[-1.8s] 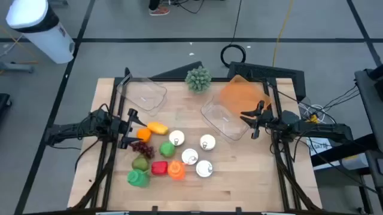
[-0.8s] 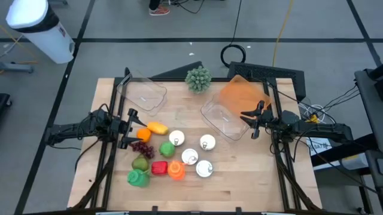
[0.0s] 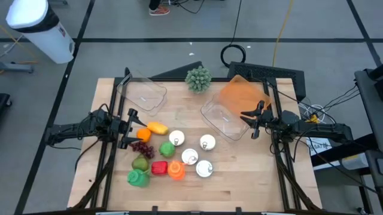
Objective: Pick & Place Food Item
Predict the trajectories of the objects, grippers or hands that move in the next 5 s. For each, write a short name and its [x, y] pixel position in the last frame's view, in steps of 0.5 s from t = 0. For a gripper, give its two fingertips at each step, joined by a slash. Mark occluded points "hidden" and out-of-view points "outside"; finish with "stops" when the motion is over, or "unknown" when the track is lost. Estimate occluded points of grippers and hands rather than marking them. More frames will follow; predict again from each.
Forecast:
round orange fruit: [144, 134] [144, 134] [144, 134] [144, 134] [144, 134] [144, 134] [144, 134] [144, 135] [141, 135] [144, 128] [150, 123]
robot's left gripper: [147, 127]/[143, 140] [147, 127]/[143, 140] [147, 126]/[143, 139] [148, 126]/[142, 138] [150, 121]/[146, 129] [144, 111]/[150, 117] [139, 127]/[148, 132] [140, 132]/[150, 137] [136, 134]/[146, 138] [135, 133]/[145, 137] [138, 132]/[148, 135]

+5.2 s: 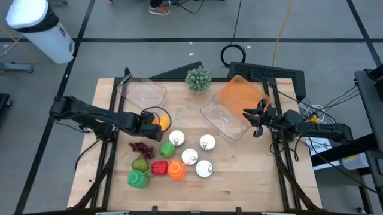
yellow mango: [163, 124] [164, 123] [165, 122] [172, 118] [180, 113] [189, 108] [198, 107] [211, 111] [214, 116] stops
robot's left gripper: [147, 127]/[157, 131] [162, 125]/[172, 128] [157, 126]/[167, 129] [160, 122]/[169, 125] [167, 115]/[174, 118] [188, 106]/[191, 114] [202, 105]/[203, 115] [213, 109]/[213, 119] [217, 113]/[217, 122] stops
robot's right gripper: [240, 116]/[241, 113] [241, 115]/[241, 112] [241, 114]/[241, 111] [240, 115]/[241, 112] [240, 115]/[241, 112] [241, 113]/[242, 110] [239, 111]/[242, 102] [229, 112]/[231, 101] [220, 120]/[220, 106] [219, 122]/[219, 108] [207, 121]/[208, 107]

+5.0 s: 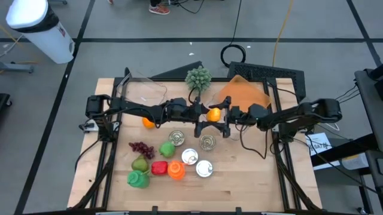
yellow mango: [214, 115] [216, 111] [225, 103] [240, 89] [245, 87] [242, 90] stops
robot's left gripper: [216, 113]/[216, 123] [215, 113]/[215, 123] [201, 104]/[203, 114] [199, 101]/[202, 111] [199, 102]/[202, 112] [199, 101]/[202, 111] [190, 106]/[195, 115] [148, 116]/[158, 121] [133, 130]/[144, 131] [126, 131]/[139, 132] [140, 121]/[153, 122]
robot's right gripper: [207, 121]/[208, 107] [207, 119]/[208, 110] [218, 104]/[221, 97] [233, 90]/[239, 86] [239, 90]/[247, 85] [237, 89]/[245, 84] [232, 94]/[238, 86] stops

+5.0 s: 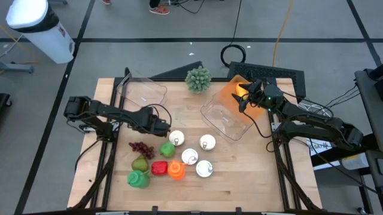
round orange fruit: hidden hidden hidden hidden [162, 116] [187, 103] [202, 104] [205, 108] [205, 109] [206, 109] [217, 102]
robot's left gripper: [140, 121]/[153, 122] [144, 119]/[156, 119] [143, 121]/[156, 120] [144, 122]/[156, 122] [157, 114]/[168, 116] [184, 98]/[194, 105] [201, 101]/[206, 110] [202, 102]/[207, 111] [203, 104]/[207, 113] [202, 102]/[207, 114] [188, 96]/[193, 111]
robot's right gripper: [232, 93]/[238, 85] [232, 93]/[238, 85] [232, 93]/[238, 85] [232, 93]/[238, 85] [231, 93]/[238, 85] [227, 111]/[227, 100] [219, 119]/[221, 105] [210, 120]/[214, 104] [201, 118]/[205, 102] [201, 117]/[205, 104] [211, 111]/[215, 99]

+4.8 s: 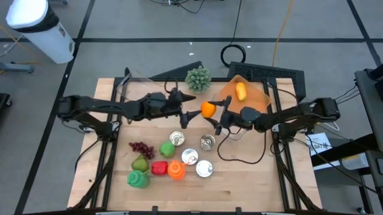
round orange fruit: [208, 109] [230, 91] [233, 90] [235, 90] [231, 93] stops
robot's left gripper: [196, 97]/[201, 111] [185, 97]/[190, 112] [187, 94]/[194, 107] [188, 94]/[195, 106] [188, 94]/[195, 106] [188, 94]/[195, 107] [190, 92]/[198, 104] [178, 118]/[185, 128] [152, 137]/[160, 148] [150, 142]/[157, 154] [147, 147]/[153, 158]
robot's right gripper: [204, 115]/[208, 102] [225, 95]/[232, 85] [231, 91]/[238, 83] [229, 92]/[236, 85] [228, 92]/[236, 84] [226, 94]/[233, 84] [228, 122]/[227, 108] stops

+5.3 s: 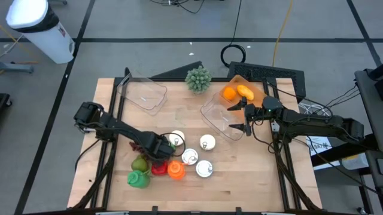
purple grape bunch: [142, 149] [146, 145] hidden [186, 104] [200, 101] [207, 101] [206, 102] [207, 102] [207, 103] [207, 109] [213, 111]
robot's left gripper: [150, 149]/[152, 154] [153, 146]/[154, 147] [158, 123]/[158, 124] [182, 98]/[182, 99] [206, 91]/[206, 91] [210, 93]/[210, 93] [211, 95]/[211, 95] [211, 96]/[212, 96] [212, 96]/[212, 97] [208, 93]/[211, 99] [198, 91]/[205, 103]
robot's right gripper: [228, 125]/[227, 110] [228, 124]/[227, 110] [228, 124]/[227, 110] [228, 124]/[227, 109] [223, 125]/[223, 109] [216, 115]/[220, 99] [208, 112]/[211, 99] [207, 110]/[209, 101] [208, 107]/[208, 105] [207, 107]/[207, 107] [214, 105]/[214, 105]

